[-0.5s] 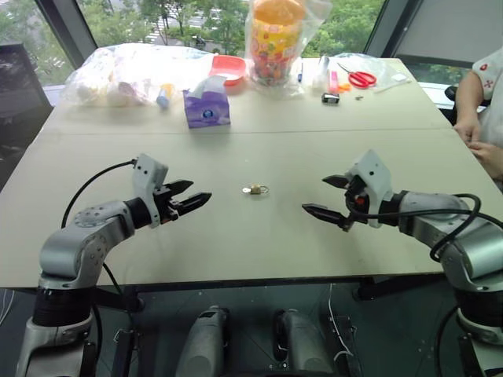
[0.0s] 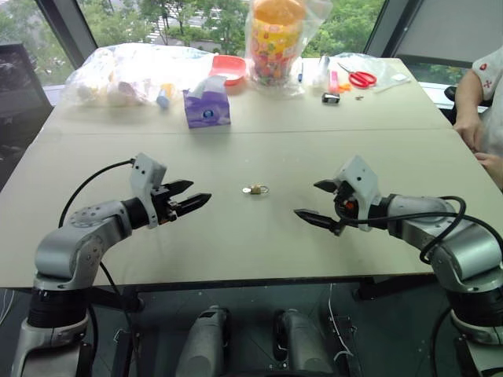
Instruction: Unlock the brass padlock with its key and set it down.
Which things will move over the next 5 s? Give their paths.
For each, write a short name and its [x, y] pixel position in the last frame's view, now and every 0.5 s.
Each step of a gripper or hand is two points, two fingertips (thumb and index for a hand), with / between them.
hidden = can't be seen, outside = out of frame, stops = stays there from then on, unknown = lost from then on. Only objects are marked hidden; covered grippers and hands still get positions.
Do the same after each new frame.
brass padlock: [259, 189] [254, 190] [249, 191] [245, 184] [246, 152] [247, 153] [249, 154] [248, 157] [246, 157] [244, 151] [244, 148]
small silver key: [247, 190] [242, 191] [238, 191] [235, 184] [233, 152] [234, 153] [235, 154] [235, 156] [232, 155] [231, 150] [231, 147]
left gripper: [212, 195]/[194, 182] [211, 204]/[194, 188] [209, 212]/[194, 194] [213, 205]/[200, 188] [230, 155]/[224, 149] [234, 155]/[230, 150] [237, 155]/[235, 151] [239, 159]/[236, 154] [238, 162]/[234, 154] [239, 158]/[234, 149] [240, 155]/[235, 147]
right gripper: [293, 210]/[313, 185] [273, 205]/[286, 185] [252, 200]/[259, 186] [239, 190]/[242, 179] [237, 156]/[240, 145] [239, 157]/[241, 146] [240, 158]/[242, 147] [240, 161]/[241, 149] [238, 162]/[240, 149] [238, 158]/[239, 144] [238, 156]/[239, 142]
human hand on the right: [475, 155]/[479, 161] [470, 152]/[473, 158] [465, 149]/[468, 154] [463, 147]/[465, 153] [461, 148]/[464, 153] [463, 147]/[465, 152] stops

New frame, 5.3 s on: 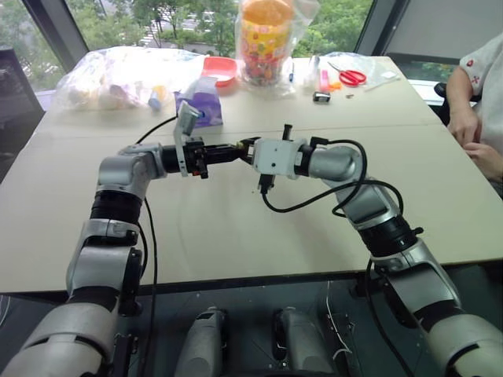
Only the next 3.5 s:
brass padlock: [244, 147] [244, 147] [248, 151] [248, 155] [258, 160] [271, 166] [276, 169] [270, 175]
small silver key: [232, 146] [231, 145] [233, 148] [234, 152] [246, 152] [263, 157] [268, 162] [272, 178]
left gripper: [241, 153]/[237, 147] [242, 151]/[237, 146] [246, 154]/[240, 148] [246, 159]/[240, 152] [258, 161]/[253, 156] [273, 166]/[268, 162] [279, 167]/[274, 164] [280, 163]/[274, 160]
right gripper: [239, 156]/[240, 141] [255, 148]/[274, 118] [256, 138]/[282, 104] [254, 149]/[277, 115] [275, 177]/[294, 144] [292, 207]/[307, 174] [299, 207]/[317, 177] [295, 207]/[313, 176]
human hand on the right: [464, 145]/[466, 152] [462, 145]/[464, 151] [464, 147]/[467, 152] [464, 146]/[467, 152] [469, 149]/[471, 155] stops

